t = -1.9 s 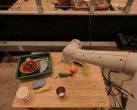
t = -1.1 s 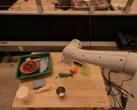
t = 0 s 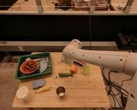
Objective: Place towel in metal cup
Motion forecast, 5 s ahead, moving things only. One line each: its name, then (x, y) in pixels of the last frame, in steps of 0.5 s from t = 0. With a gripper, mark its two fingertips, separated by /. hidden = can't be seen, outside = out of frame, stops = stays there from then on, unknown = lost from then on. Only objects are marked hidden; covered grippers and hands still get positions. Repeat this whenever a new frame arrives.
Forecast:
robot's right gripper: (69, 65)/(57, 62) (67, 64)/(55, 61) (56, 61)/(44, 61) (49, 57)/(38, 58) (46, 60)/(34, 61) (45, 61)/(34, 62) (45, 61)/(34, 62) (45, 61)/(34, 61) (45, 60)/(35, 59) (45, 62)/(34, 61) (45, 63)/(35, 62)

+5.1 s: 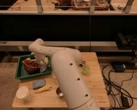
light gray towel: (44, 66) (44, 67) (44, 67) (43, 67) (43, 65) (44, 63) (45, 60) (46, 62) (52, 74) (57, 85) (59, 91)
orange bowl: (31, 66) (31, 65) (31, 65) (24, 65) (22, 65) stops
bunch of dark grapes: (33, 65) (34, 64) (33, 65) (27, 65) (24, 66) stops
green plastic tray: (34, 66) (34, 66) (34, 66) (32, 66) stops
white utensil with metal handle: (36, 60) (36, 60) hidden (33, 59) stops
robot's right gripper: (45, 64)/(35, 62) (46, 66)/(37, 65) (43, 66)/(40, 65) (41, 65)/(41, 65) (41, 60)/(40, 60) (42, 55)/(41, 54) (44, 55)/(43, 55) (44, 57)/(43, 57) (51, 70)/(50, 69) (58, 83)/(57, 83) (59, 89)/(57, 89)

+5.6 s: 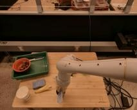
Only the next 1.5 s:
light gray towel: (60, 97) (61, 96) (63, 94) (65, 92)
robot's right gripper: (61, 91)/(58, 91) (66, 91)/(53, 89) (69, 89)/(52, 86) (70, 87)/(54, 81)

